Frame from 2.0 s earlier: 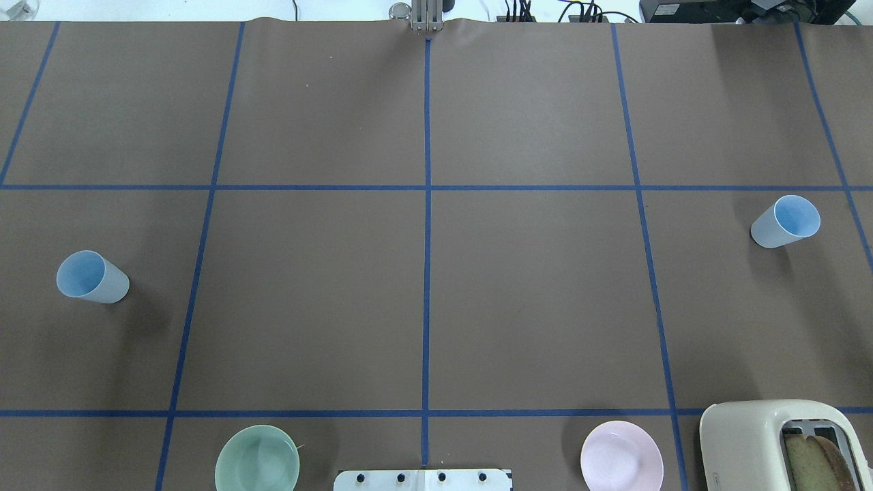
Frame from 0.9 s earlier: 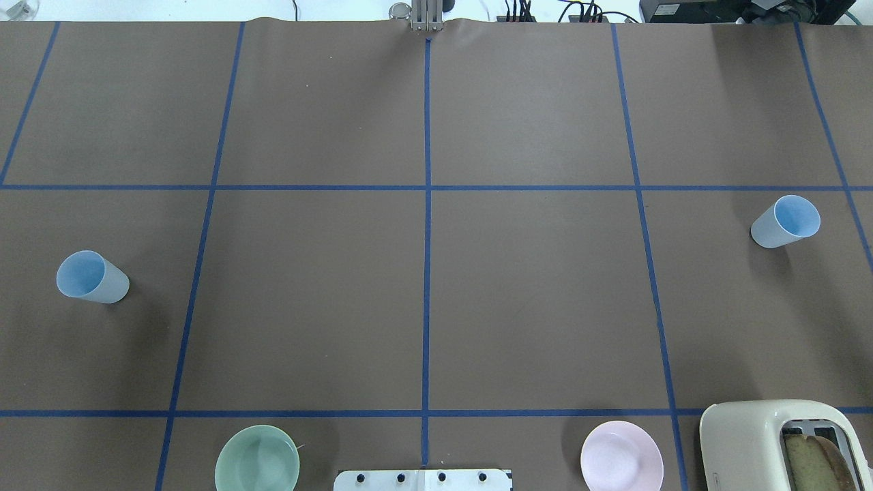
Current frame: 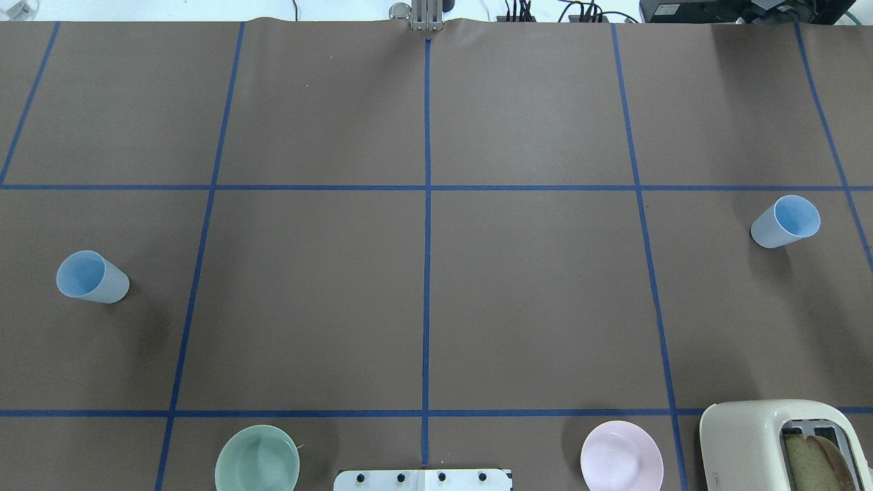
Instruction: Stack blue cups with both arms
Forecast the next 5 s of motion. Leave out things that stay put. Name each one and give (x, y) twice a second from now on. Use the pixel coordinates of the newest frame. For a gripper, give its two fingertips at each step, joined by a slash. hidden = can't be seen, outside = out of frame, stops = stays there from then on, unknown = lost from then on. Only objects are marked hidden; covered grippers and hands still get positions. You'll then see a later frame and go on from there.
light blue cup: (93, 277) (93, 277) (93, 277) (93, 277) (90, 278) (104, 274) (126, 267) (283, 240) (417, 219) (426, 235) (430, 243)
robot's left gripper: outside outside outside/(44, 241) (22, 259)/(66, 274) (52, 273)/(69, 280) (70, 272)/(71, 273) (131, 236)/(132, 236) (278, 193)/(279, 193) (402, 216)/(403, 216) (415, 237)/(416, 237) (409, 239)/(410, 240)

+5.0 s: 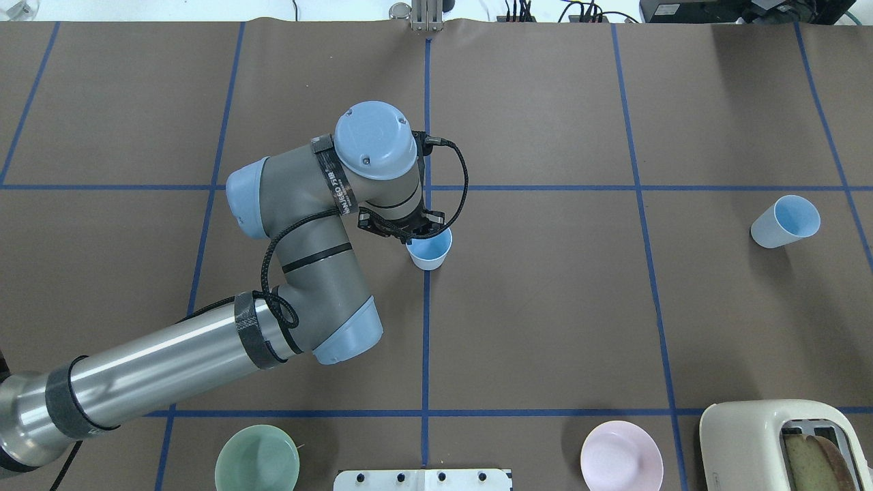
light blue cup: (786, 221) (786, 221) (786, 221) (786, 221) (786, 221) (786, 221) (786, 221) (786, 221) (785, 219) (732, 193) (651, 152)
robot's left gripper: (409, 239)/(410, 239) (401, 235)/(417, 236) (303, 174)/(358, 178) (85, 93)/(140, 110) outside outside outside outside outside outside outside
robot's right gripper: outside outside outside (863, 136)/outside (854, 162)/outside (830, 193)/(872, 174) (794, 200)/(835, 181) (793, 209)/(819, 196) (803, 210)/(805, 210) (785, 192)/(787, 192) (699, 142)/(701, 141)

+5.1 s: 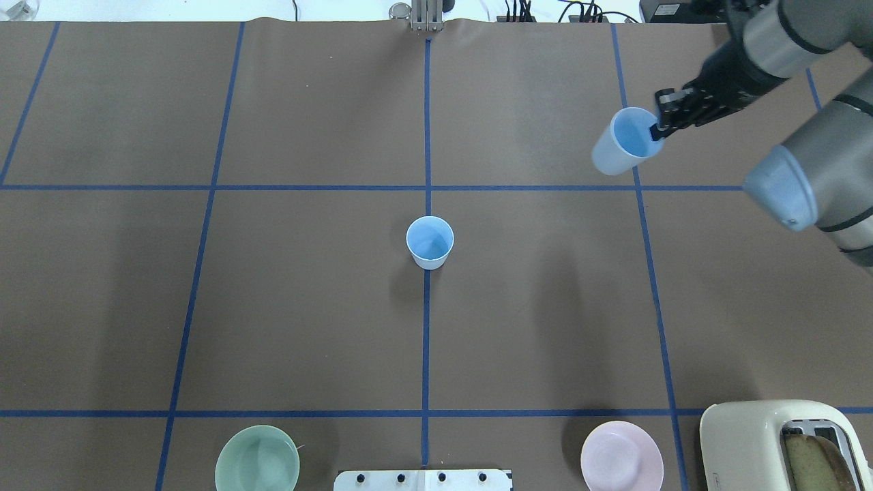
light blue cup: (628, 140) (490, 171) (427, 216) (427, 232) (428, 239) stops
robot's right gripper: (654, 137)/(656, 137) (506, 172)/(508, 172) (451, 214)/(453, 214) (451, 227)/(453, 227) (446, 238)/(451, 238) (428, 223)/(467, 224) (493, 136)/(549, 135) (688, 67)/(740, 54) (871, 112)/outside outside outside

